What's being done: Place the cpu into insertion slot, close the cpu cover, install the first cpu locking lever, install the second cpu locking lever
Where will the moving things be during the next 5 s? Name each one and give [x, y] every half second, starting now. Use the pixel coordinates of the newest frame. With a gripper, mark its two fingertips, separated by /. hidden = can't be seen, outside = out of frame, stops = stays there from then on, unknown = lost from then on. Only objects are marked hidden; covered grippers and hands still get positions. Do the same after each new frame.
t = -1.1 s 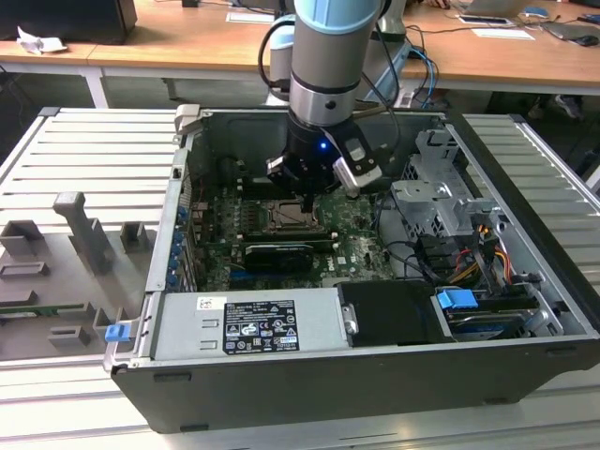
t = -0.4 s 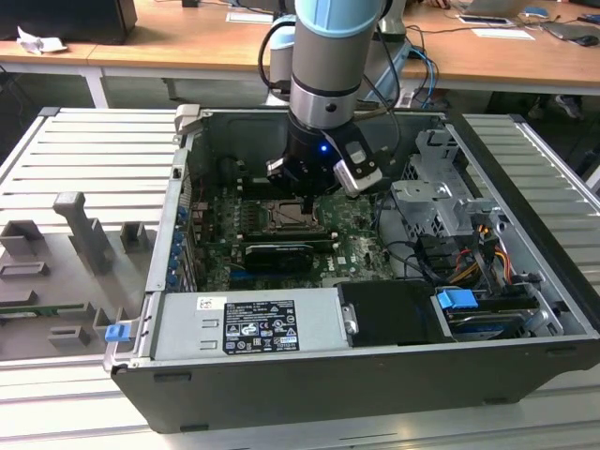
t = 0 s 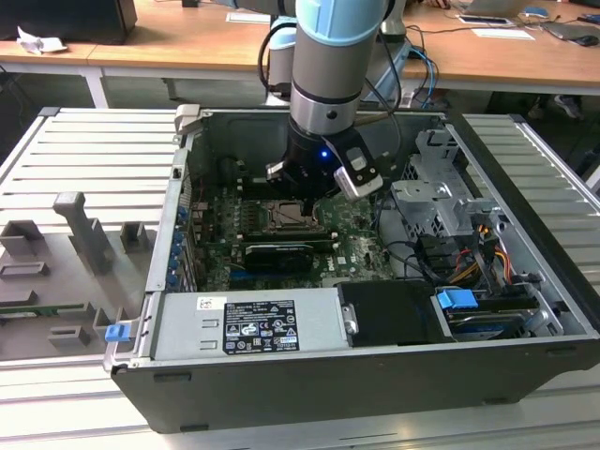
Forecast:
gripper: [308, 216]/[308, 216] [301, 219]/[301, 219] [291, 222]/[291, 222] [288, 226]/[288, 226] [284, 227]/[284, 227] [278, 229]/[278, 229] [275, 229]/[275, 229] [274, 231]/[274, 231] [272, 234]/[272, 234] stops

